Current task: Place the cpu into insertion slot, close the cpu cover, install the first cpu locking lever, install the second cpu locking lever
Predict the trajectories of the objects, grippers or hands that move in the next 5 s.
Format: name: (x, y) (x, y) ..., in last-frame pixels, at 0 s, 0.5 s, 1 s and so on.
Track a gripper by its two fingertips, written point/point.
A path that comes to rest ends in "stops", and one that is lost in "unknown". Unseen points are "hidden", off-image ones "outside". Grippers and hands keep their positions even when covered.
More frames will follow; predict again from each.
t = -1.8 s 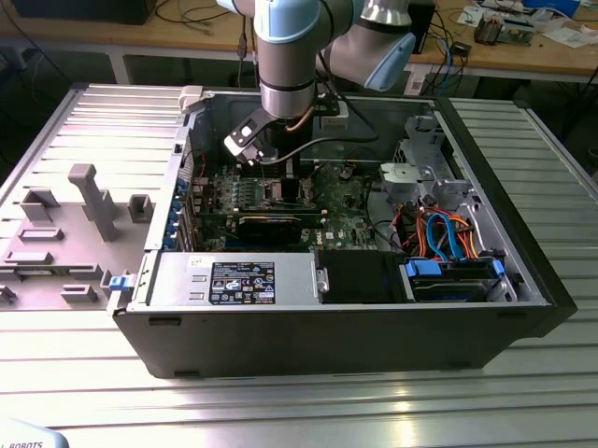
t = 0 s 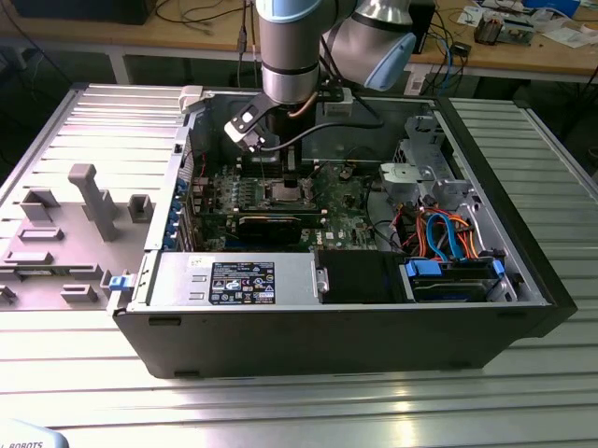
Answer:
gripper: (290, 185)/(290, 185) (290, 185)/(290, 185) (290, 185)/(290, 185) (290, 185)/(290, 185) (288, 185)/(288, 185) (288, 185)/(288, 185) (288, 183)/(288, 183) (288, 179)/(288, 179) (288, 175)/(288, 175) (289, 172)/(289, 171) (289, 168)/(289, 168)

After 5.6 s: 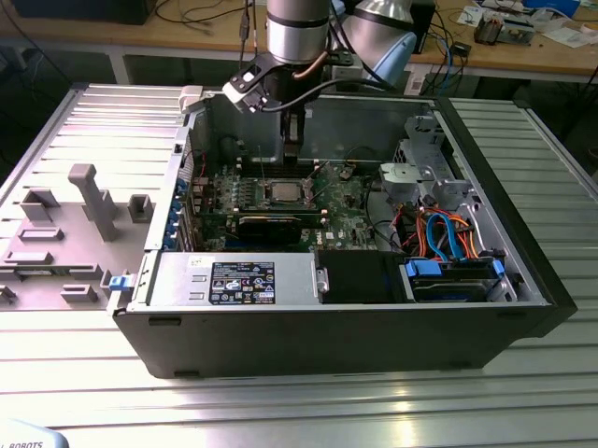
gripper: (289, 164)/(289, 164) (290, 163)/(290, 162) (290, 163)/(290, 162) (292, 163)/(292, 162) (294, 163)/(294, 162) (297, 163)/(297, 163) (302, 163)/(302, 163) (306, 163)/(306, 162) (311, 162)/(310, 162) stops

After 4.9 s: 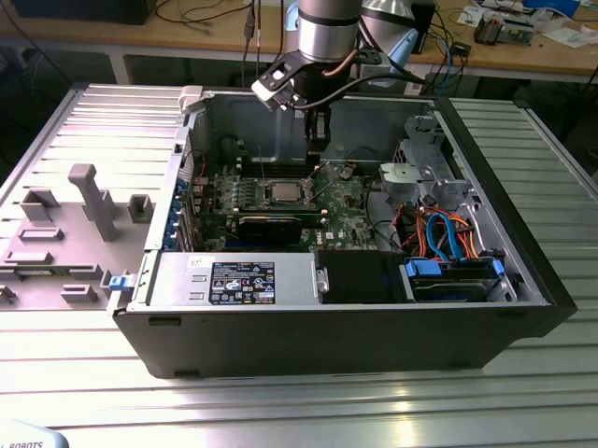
gripper: (312, 162)/(312, 162) (312, 162)/(312, 162) (312, 162)/(312, 162) (311, 162)/(311, 162) (311, 162)/(311, 162) (317, 163)/(317, 162) (322, 163)/(322, 163) (322, 163)/(322, 163) (322, 163)/(322, 163) (322, 163)/(322, 163) (333, 166)/(333, 165)

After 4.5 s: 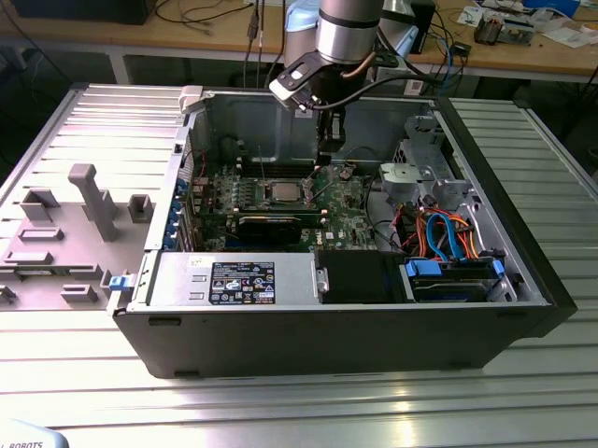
gripper: (322, 163)/(322, 163) (333, 166)/(333, 165) (339, 168)/(339, 167) (343, 172)/(343, 172) (342, 175)/(342, 175) (340, 175)/(340, 175) (340, 175)/(340, 175) (339, 175)/(339, 175) (338, 175)/(338, 175) stops

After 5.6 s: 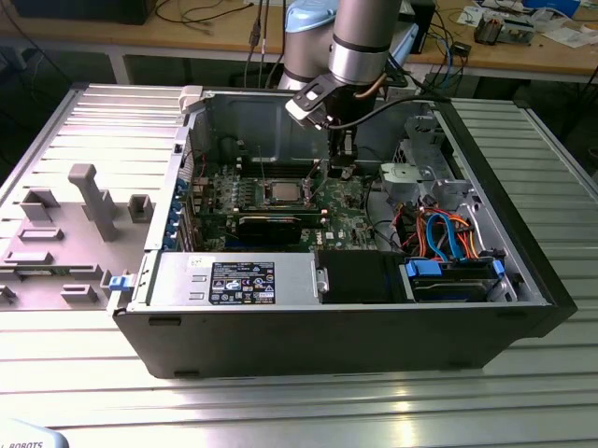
gripper: (333, 175)/(333, 175) (331, 175)/(331, 175) (330, 175)/(330, 175) (329, 175)/(329, 175) (329, 175)/(329, 175) (329, 175)/(329, 175) (327, 175)/(327, 175) (325, 175)/(325, 175) (323, 175)/(323, 175) stops

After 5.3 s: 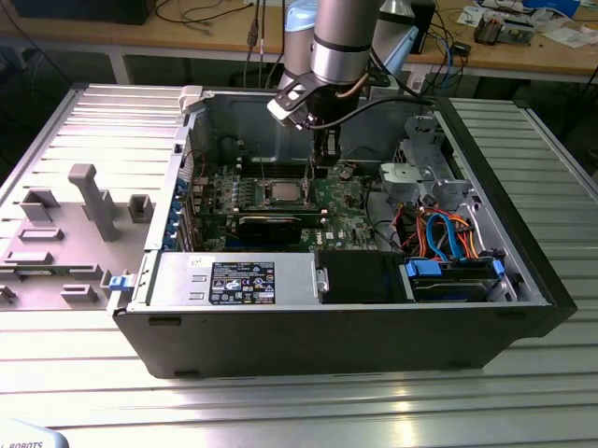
metal CPU socket cover: (307, 175) (300, 180) (293, 185) (286, 190) stops
gripper: (319, 175)/(319, 175) (319, 175)/(319, 175) (318, 175)/(318, 175) (315, 175)/(315, 175) (313, 175)/(313, 175) (312, 175)/(312, 175) (309, 177)/(309, 177) (300, 182)/(300, 182) (298, 182)/(298, 182) (289, 182)/(289, 182) (280, 183)/(280, 182)

